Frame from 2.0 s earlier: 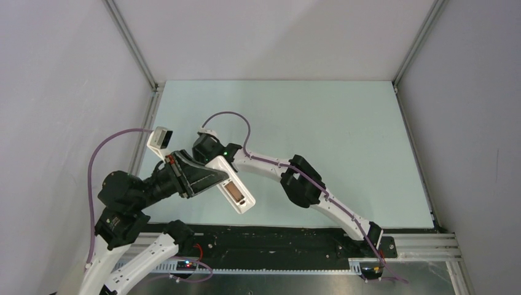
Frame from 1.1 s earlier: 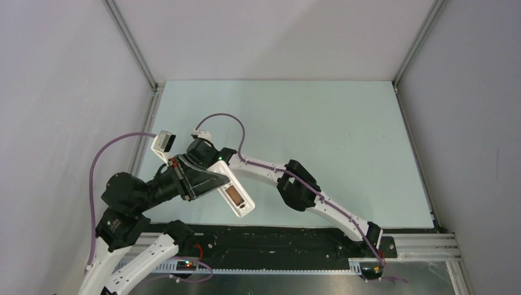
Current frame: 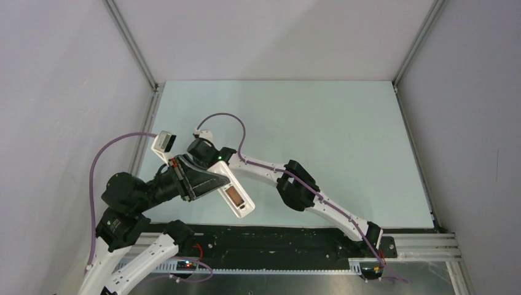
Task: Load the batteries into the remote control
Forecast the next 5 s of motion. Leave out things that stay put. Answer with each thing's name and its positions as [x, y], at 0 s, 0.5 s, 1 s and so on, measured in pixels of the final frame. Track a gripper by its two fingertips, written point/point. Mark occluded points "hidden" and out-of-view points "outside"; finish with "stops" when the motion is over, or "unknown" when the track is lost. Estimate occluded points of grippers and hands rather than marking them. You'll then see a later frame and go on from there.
white remote control: [230, 189] [232, 190] [231, 190] [231, 190] [231, 191] [233, 191] [234, 189] [238, 188] [242, 190] [252, 195] [246, 195]
small dark battery: hidden hidden hidden hidden hidden hidden hidden [294, 182] [293, 193] [291, 197] hidden
robot's left gripper: [231, 176]/[230, 177] [232, 176]/[231, 177] [231, 177]/[231, 177] [231, 177]/[230, 178] [232, 178]/[231, 178] [232, 178]/[232, 178] [233, 176]/[233, 177] [237, 175]/[237, 176] [241, 180]/[241, 180] [252, 183]/[253, 183] [246, 182]/[246, 183]
robot's right gripper: [196, 171]/[202, 170] [198, 171]/[202, 170] [198, 171]/[201, 171] [204, 171]/[206, 171] [210, 172]/[211, 172] [235, 177]/[236, 177] [263, 171]/[264, 171] [299, 174]/[300, 173] [290, 196]/[290, 195] [289, 197]/[289, 196] [295, 186]/[295, 186]

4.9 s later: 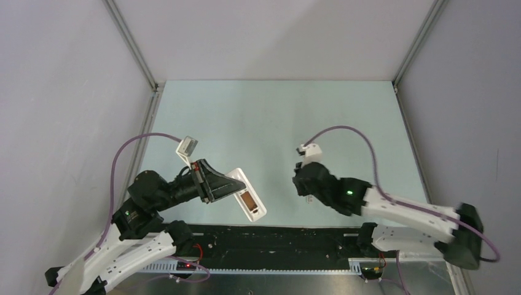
small dark battery: hidden hidden hidden hidden hidden hidden hidden [306, 183] [300, 192] [292, 209] [280, 219]
robot's right gripper: [294, 180]/[295, 180] [292, 197]/[292, 197] [285, 202]/[293, 200] [286, 205]/[288, 204] [284, 203]/[292, 201] [283, 200]/[286, 200] [291, 201]/[291, 201] [297, 185]/[298, 184] [301, 188]/[301, 188] [289, 210]/[289, 210] [277, 220]/[277, 220]

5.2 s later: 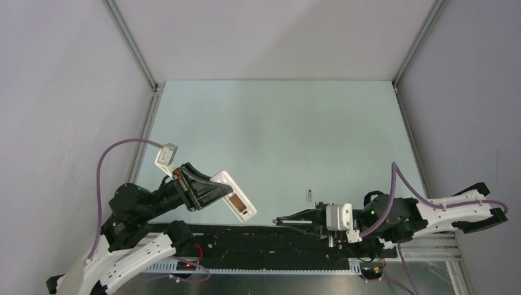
white remote control: [233, 196] [233, 196] [224, 197] [218, 188] [216, 191] [221, 205] [234, 202] [259, 191] [259, 187] stops
small dark battery: [275, 221] [272, 222] [273, 220] [272, 216] [272, 209] [277, 193] [288, 180] [294, 183] hidden hidden hidden
robot's left gripper: [233, 184]/[233, 186] [233, 184]/[233, 187] [226, 187]/[226, 190] [219, 177]/[220, 181] [221, 181]/[222, 185] [217, 200]/[215, 207] [247, 189]/[246, 192] [257, 179]/[257, 180] [257, 176]/[257, 176] stops
robot's right gripper: [276, 221]/[276, 221] [273, 221]/[273, 221] [274, 221]/[274, 220] [273, 216]/[273, 215] [273, 210]/[273, 209] [277, 193]/[277, 193] [293, 176]/[293, 176] [294, 187]/[294, 187] [271, 194]/[272, 194] [268, 190]/[268, 190] [266, 191]/[266, 191]

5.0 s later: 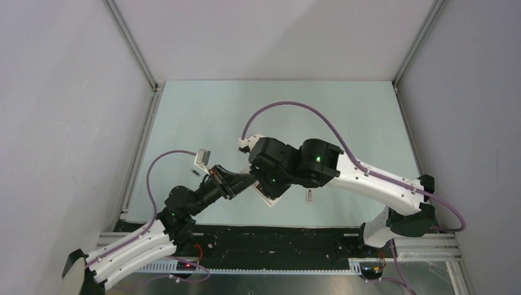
white remote control: [260, 187] [260, 187] [260, 188] [260, 188] [260, 188] [261, 188] [261, 188] [262, 189] [264, 190] [267, 199] [267, 206]
small dark battery: hidden hidden hidden hidden hidden hidden hidden [265, 193] [266, 194] [269, 204] [269, 210]
robot's left gripper: [258, 175]/[257, 176] [257, 176]/[257, 176] [258, 178]/[258, 178] [258, 178]/[258, 178] [258, 177]/[257, 177] [258, 177]/[258, 177] [258, 177]/[258, 177] [259, 179]/[259, 179] [259, 180]/[259, 179] [263, 188]/[263, 187] [266, 196]/[266, 194]
robot's right gripper: [266, 191]/[266, 191] [265, 192]/[265, 191] [265, 192]/[265, 192] [265, 192]/[265, 191] [264, 191]/[265, 190] [264, 192]/[267, 190] [262, 192]/[266, 189] [262, 189]/[267, 185] [275, 202]/[278, 197] [280, 216]/[280, 198] [273, 223]/[269, 205]

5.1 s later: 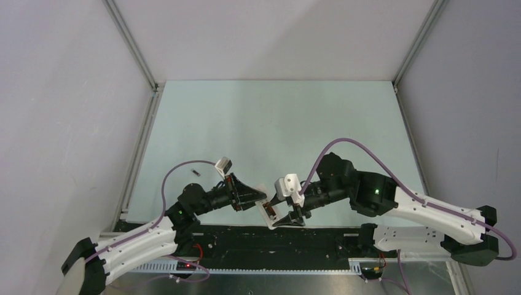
robot's right gripper: [272, 224]/[267, 206] [273, 221]/[267, 205] [272, 225]/[266, 211] [271, 222]/[266, 209] [271, 219]/[268, 209] [269, 216]/[266, 209] [269, 216]/[267, 211] [268, 215]/[266, 211] [264, 215]/[263, 212] [263, 210]/[263, 208] [267, 198]/[269, 185]

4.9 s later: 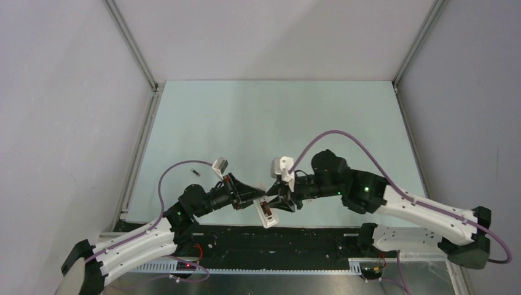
white remote control: [264, 205] [252, 196] [227, 184] [224, 185] [225, 185] [225, 186] [226, 186] [227, 186] [228, 187] [228, 189] [232, 194]
small dark battery: [265, 210] [255, 202] [230, 192] [227, 193] [227, 193] [228, 194] [229, 194] [229, 195] [230, 195] [231, 197] [234, 204]
small dark battery: [195, 172] hidden hidden hidden hidden hidden hidden hidden [234, 147] [261, 157] [294, 169]
robot's left gripper: [265, 193]/[265, 192] [256, 186]/[255, 186] [224, 167]/[223, 168] [226, 169]/[225, 170] [226, 170]/[226, 171] [227, 170]/[226, 171] [227, 171]/[227, 171] [228, 171]/[228, 172] [229, 171]/[228, 172] [230, 173]/[230, 174] [234, 180]/[233, 184]
robot's right gripper: [265, 205]/[265, 195] [276, 180]/[287, 167] [250, 174]/[265, 169] [199, 181]/[214, 169] [190, 183]/[204, 170] [194, 179]/[203, 170] [195, 177]/[201, 170] [197, 174]/[198, 173] [214, 165]/[214, 165] [262, 158]/[262, 158] [301, 166]/[301, 166]

